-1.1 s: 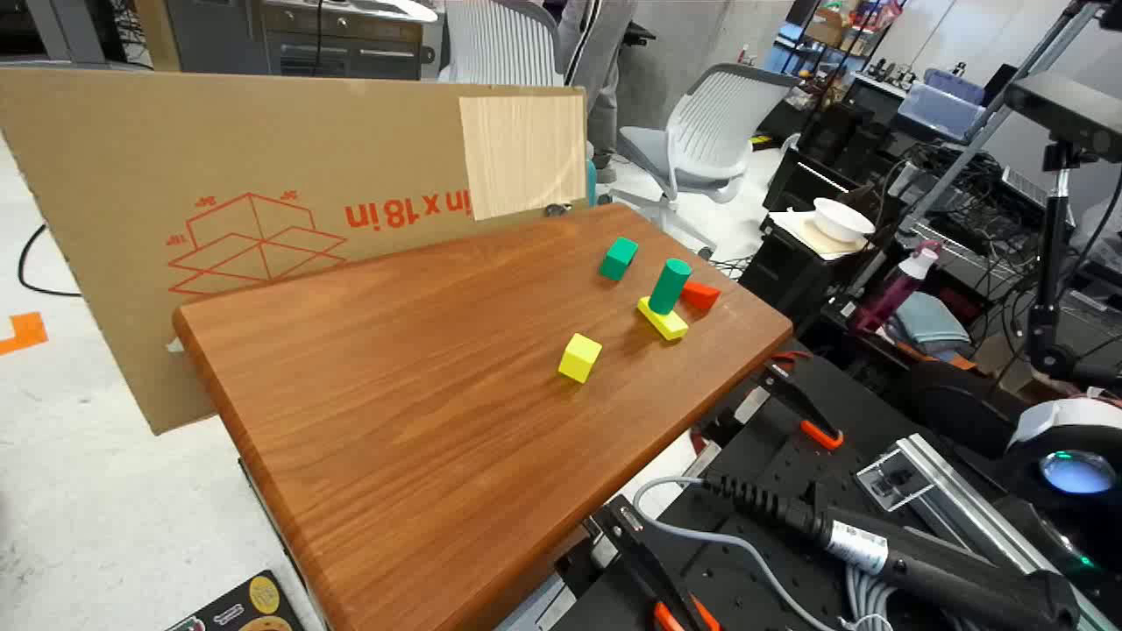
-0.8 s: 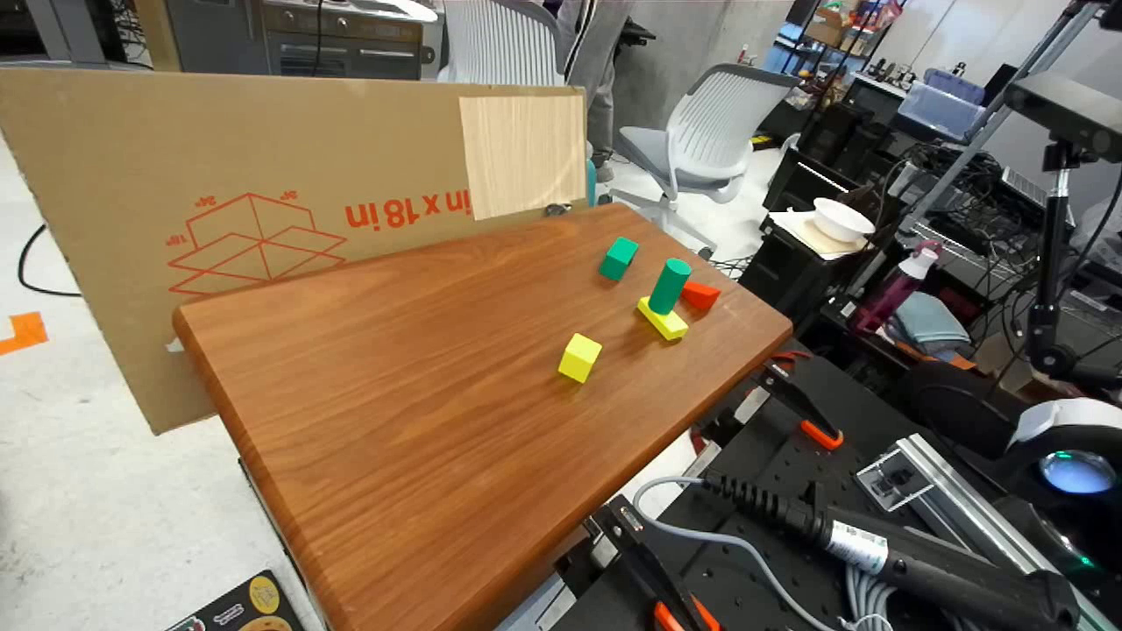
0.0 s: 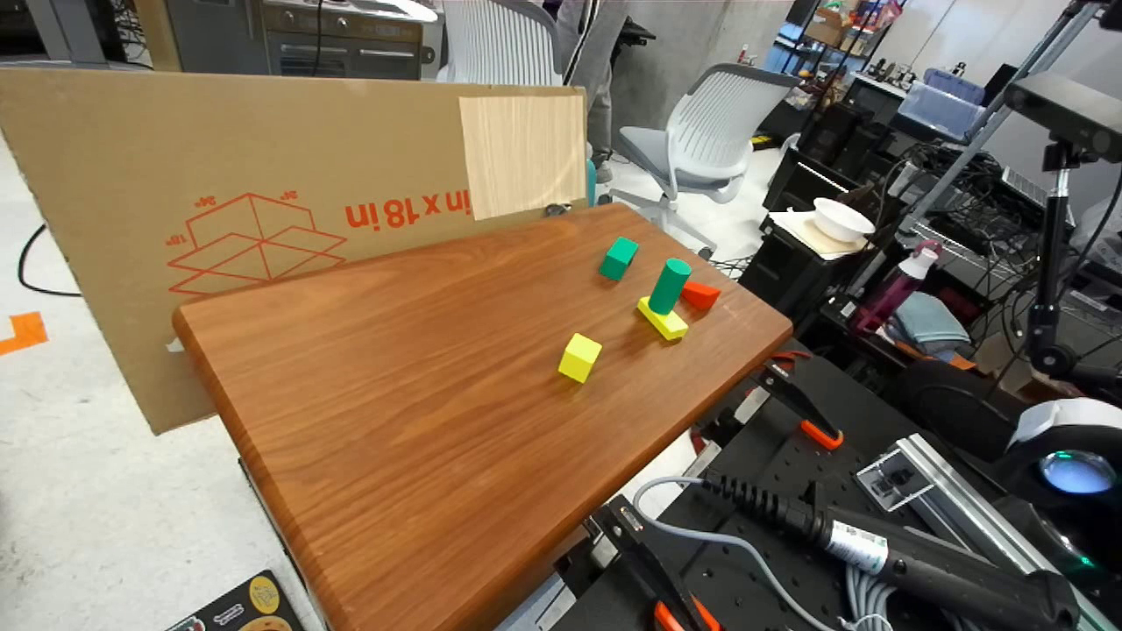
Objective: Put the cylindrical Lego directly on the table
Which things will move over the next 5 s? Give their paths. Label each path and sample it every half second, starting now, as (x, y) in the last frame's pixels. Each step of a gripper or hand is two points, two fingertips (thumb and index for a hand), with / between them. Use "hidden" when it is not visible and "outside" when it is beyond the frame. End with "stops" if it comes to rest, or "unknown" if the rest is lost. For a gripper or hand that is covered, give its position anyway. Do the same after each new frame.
green cylinder block: (670, 286) (670, 286) (670, 286) (670, 286) (670, 286) (670, 286) (670, 286) (670, 286) (668, 287) (665, 284) (661, 235)
human hand: outside outside outside outside (1073, 259)/(1034, 301) (1060, 271)/(1012, 299) (1027, 287)/(992, 313) (1024, 296)/(992, 322) (1022, 296)/(991, 321) (1063, 265)/(1025, 303) (1106, 258)/(1087, 283)
gripper: outside outside (1104, 4)/outside (926, 56)/(912, 86) (785, 169)/(752, 201) (733, 223)/(693, 252) (705, 236)/(664, 265) (684, 259)/(644, 288) (673, 274)/(645, 297) (668, 277)/(654, 288) (667, 233)/(652, 243)

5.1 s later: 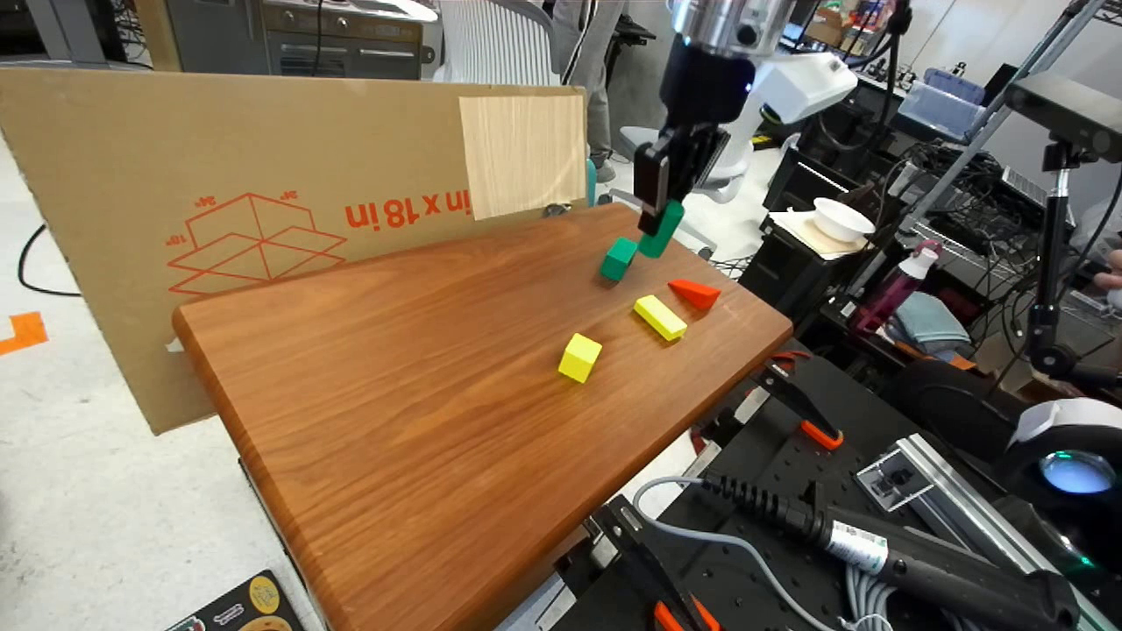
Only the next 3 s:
green cylinder block: (661, 228) (635, 247) (608, 265) (588, 282) (590, 293) (593, 303) (594, 310)
human hand: (1111, 258)/(1096, 280) (1071, 278)/(1052, 303) (1031, 298)/(1008, 325) (999, 314)/(973, 344) outside outside outside
gripper: (664, 222)/(649, 231) (642, 189)/(626, 196) (613, 234)/(598, 242) (589, 279)/(574, 289) (593, 304)/(579, 315) (602, 294)/(576, 316) (625, 242)/(586, 269)

